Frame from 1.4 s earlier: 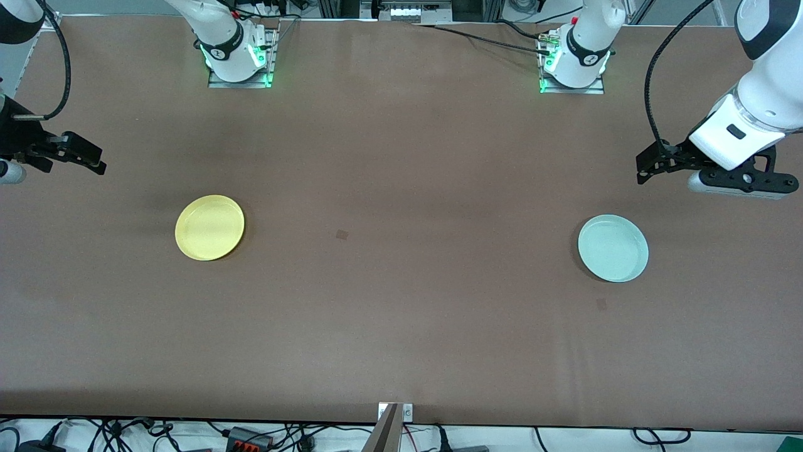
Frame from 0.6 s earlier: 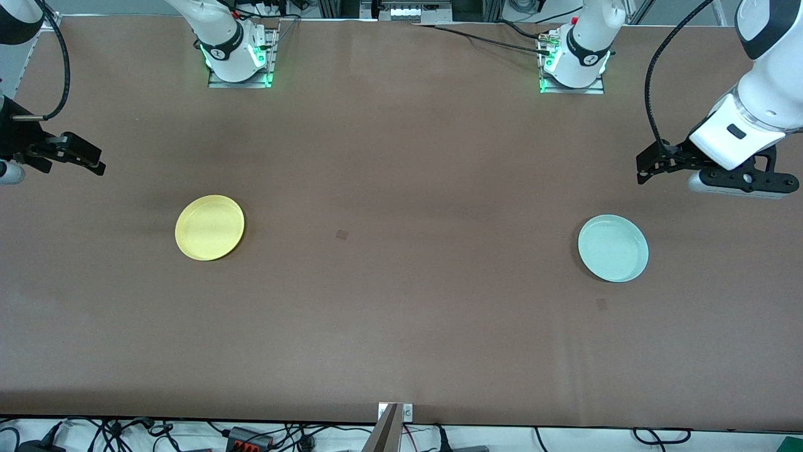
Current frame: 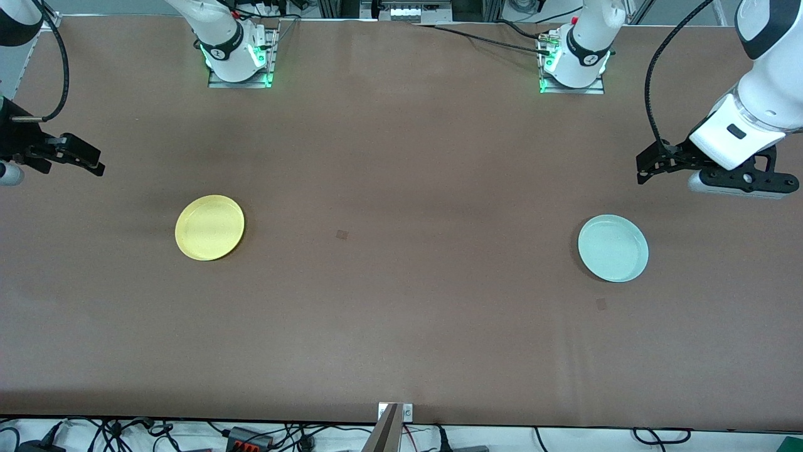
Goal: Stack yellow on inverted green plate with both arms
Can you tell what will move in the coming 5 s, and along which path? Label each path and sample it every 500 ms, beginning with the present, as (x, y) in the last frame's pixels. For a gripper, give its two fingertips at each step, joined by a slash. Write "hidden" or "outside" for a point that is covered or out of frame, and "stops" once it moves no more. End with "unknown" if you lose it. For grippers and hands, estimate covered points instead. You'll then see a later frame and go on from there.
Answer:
pale green plate: (614, 247) (614, 247) (614, 247) (614, 247) (614, 247) (614, 247) (614, 247) (614, 246) (617, 253) (623, 265) (590, 258)
robot's left gripper: (640, 180)/(690, 185) (640, 179)/(689, 184) (640, 179)/(689, 184) (631, 198)/(675, 201) (646, 225)/(684, 224) (641, 253)/(673, 258) (632, 251)/(653, 257) (641, 255)/(645, 256) (649, 266)/(650, 266) (666, 279)/(667, 279) (636, 269)/(637, 269)
robot's right gripper: (50, 169)/(99, 172) (52, 171)/(100, 173) (85, 192)/(129, 194) (119, 216)/(160, 216) (141, 222)/(176, 225) (148, 224)/(179, 229) (160, 220)/(190, 226) (167, 219)/(186, 223) (172, 218)/(187, 222) (179, 220)/(181, 220) (175, 217)/(176, 217)

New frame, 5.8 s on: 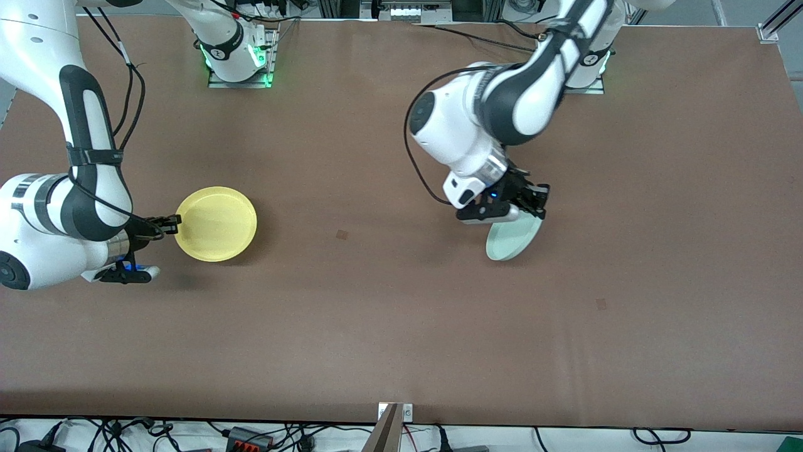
yellow plate: (216, 223) (222, 224) (221, 225) (230, 225) (245, 225) (247, 226) (245, 227) (257, 228) (290, 231) (365, 235) (421, 235)
pale green plate: (514, 232) (489, 221) (473, 220) (460, 219) (445, 219) (438, 226) (435, 230) (437, 236) stops
robot's left gripper: (541, 215)/(542, 215) (502, 199)/(502, 199) (483, 197)/(484, 197) (474, 196)/(475, 194) (444, 201)/(458, 193) (418, 208)/(446, 195) (411, 211)/(441, 196) (402, 212)/(433, 202) (435, 219)/(472, 215) (510, 240)/(553, 239) (548, 238)/(594, 236)
robot's right gripper: (177, 218)/(177, 218) (183, 219)/(184, 219) (182, 218)/(183, 218) (184, 219)/(185, 219) (208, 221)/(209, 220) (210, 222)/(211, 222) (207, 223)/(208, 223) (216, 228)/(216, 228) (249, 228)/(250, 228) (327, 229)/(328, 229) (391, 221)/(392, 221)

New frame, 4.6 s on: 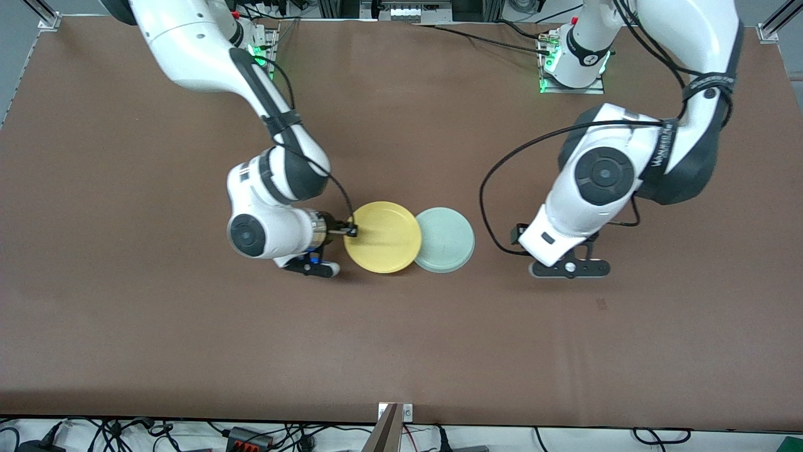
yellow plate: (383, 236) (432, 235) (440, 232) stops
robot's left gripper: (523, 243)/(566, 242) (552, 232)/(598, 231) (557, 218)/(604, 220) (581, 218)/(625, 225) (635, 191)/(686, 199) (643, 181)/(691, 187) (641, 180)/(689, 186) (640, 179)/(688, 186) (633, 176)/(682, 184) stops
robot's right gripper: (345, 226)/(346, 226) (399, 220)/(400, 220) (409, 217)/(410, 217) (408, 217)/(409, 217) (401, 218)/(418, 223) (341, 239)/(376, 245) (243, 247)/(283, 251) (168, 251)/(210, 261) (53, 232)/(99, 240) (18, 206)/(68, 210) (28, 193)/(78, 197)

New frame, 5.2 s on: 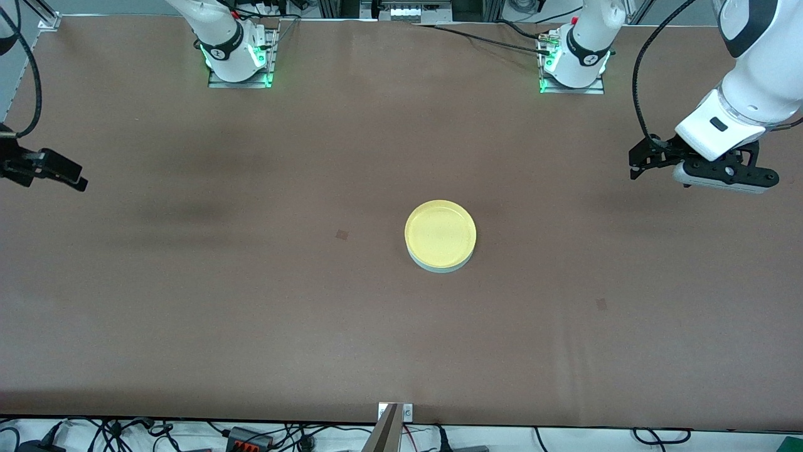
robot's right gripper: (33, 181)/(82, 186) (49, 163)/(98, 165) (50, 160)/(99, 161) (50, 159)/(98, 161) (45, 159)/(94, 161) (49, 155)/(98, 157) (51, 154)/(99, 157) (58, 152)/(105, 154) (56, 143)/(103, 145) (61, 138)/(108, 139) (61, 139)/(108, 140)

